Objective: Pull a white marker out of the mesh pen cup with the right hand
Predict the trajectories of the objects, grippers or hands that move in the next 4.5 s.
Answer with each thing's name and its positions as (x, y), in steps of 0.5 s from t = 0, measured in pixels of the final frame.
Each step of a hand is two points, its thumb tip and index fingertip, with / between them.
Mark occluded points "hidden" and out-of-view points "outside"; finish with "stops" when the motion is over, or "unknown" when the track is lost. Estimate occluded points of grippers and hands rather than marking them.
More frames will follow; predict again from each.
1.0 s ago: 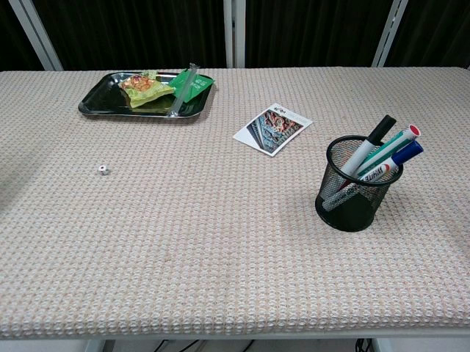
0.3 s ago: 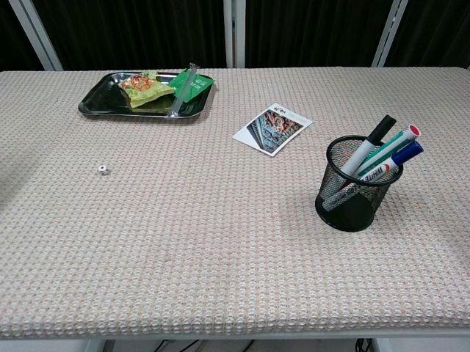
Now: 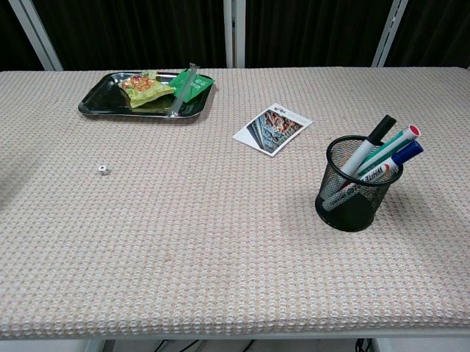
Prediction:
white marker with black cap: (358, 158) (358, 158) (358, 158) (357, 157) (356, 156) (357, 156) (364, 142) (381, 104) (423, 69) (410, 108)
right robot hand: outside (427, 114)/(383, 32) (416, 123)/(378, 78) (401, 135)/(367, 98) (392, 136)/(374, 111) (389, 135)/(381, 116) (398, 115)/(394, 100) (426, 74)/(422, 57) outside (436, 103)/(433, 89)

